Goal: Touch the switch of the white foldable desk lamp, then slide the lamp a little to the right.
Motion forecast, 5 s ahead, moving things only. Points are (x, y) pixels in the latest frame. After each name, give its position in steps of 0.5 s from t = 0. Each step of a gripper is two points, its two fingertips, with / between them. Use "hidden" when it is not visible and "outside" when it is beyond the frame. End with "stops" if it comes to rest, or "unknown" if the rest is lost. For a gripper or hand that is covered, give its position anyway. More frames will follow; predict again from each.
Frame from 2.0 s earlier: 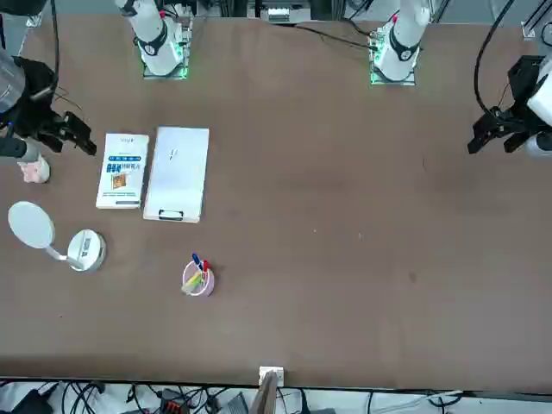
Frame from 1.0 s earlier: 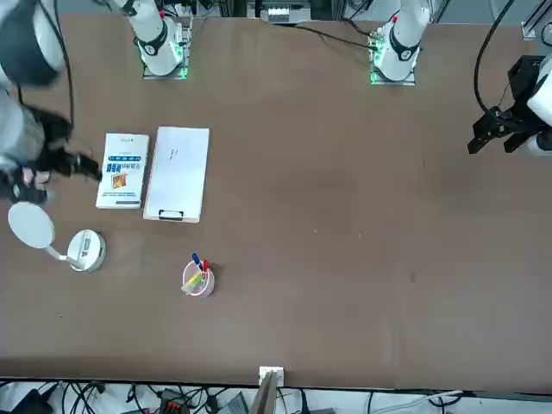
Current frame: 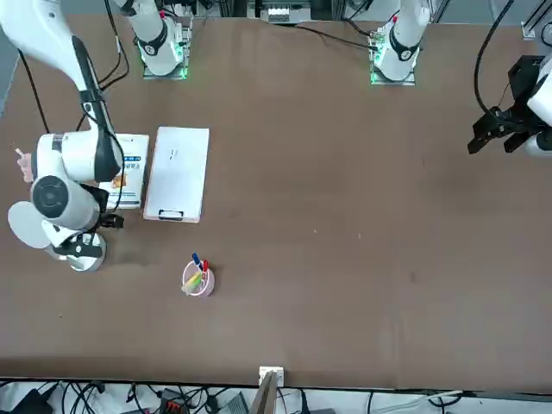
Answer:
left gripper: (122, 227)/(92, 226) (122, 230)/(95, 229) (126, 235)/(99, 234) (128, 238)/(102, 236) (128, 239)/(103, 237) (127, 242)/(102, 241) (125, 246)/(101, 243) (127, 248)/(102, 245) (129, 249)/(103, 247) (129, 250)/(103, 248) (124, 246)/(100, 246)

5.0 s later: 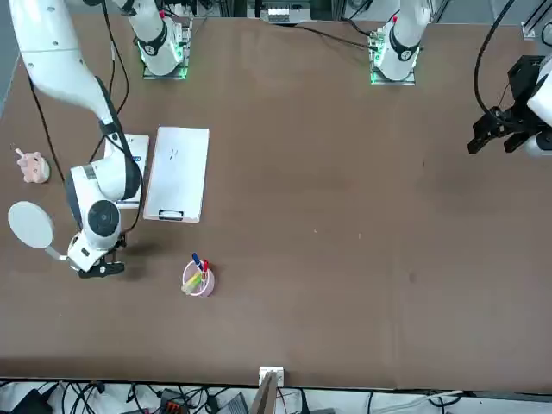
white foldable desk lamp: (57, 237) (57, 237) (57, 237) (57, 237) (57, 237) (57, 237) (56, 238) (56, 238) (55, 238) (50, 226) (45, 210)
left gripper: (124, 246)/(100, 246) (113, 241)/(92, 251) (106, 240)/(91, 255) (105, 240)/(94, 259) (99, 237)/(94, 258) (94, 237)/(94, 260) (93, 238)/(95, 262) (92, 238)/(95, 263) (91, 238)/(95, 262) (90, 231)/(84, 253) (90, 224)/(70, 241)

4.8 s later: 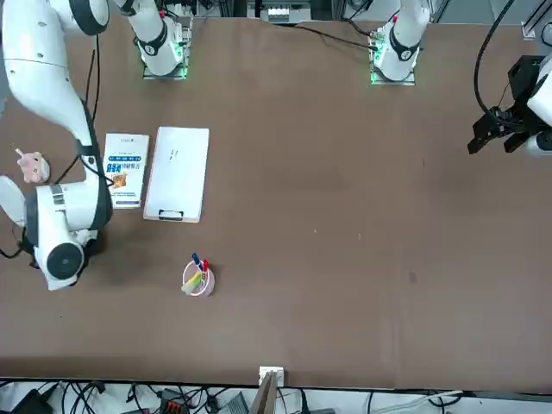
white foldable desk lamp: (45, 217) (46, 202) (45, 196) (48, 198) (50, 198) (50, 203) stops
left gripper: (91, 227)/(75, 247) (90, 221)/(66, 235) (88, 218)/(60, 229) (90, 218)/(62, 229) (90, 218)/(63, 229) (91, 218)/(62, 229) (93, 219)/(65, 232) (96, 220)/(69, 235) (103, 199)/(76, 213) (110, 177)/(83, 191) (117, 152)/(88, 163)

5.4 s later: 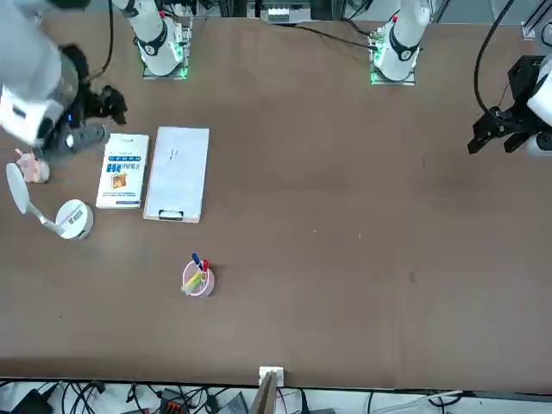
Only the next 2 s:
left gripper: (123, 122)/(89, 126) (116, 116)/(78, 112) (92, 128)/(53, 127) (90, 115)/(51, 111) (91, 124)/(53, 120)

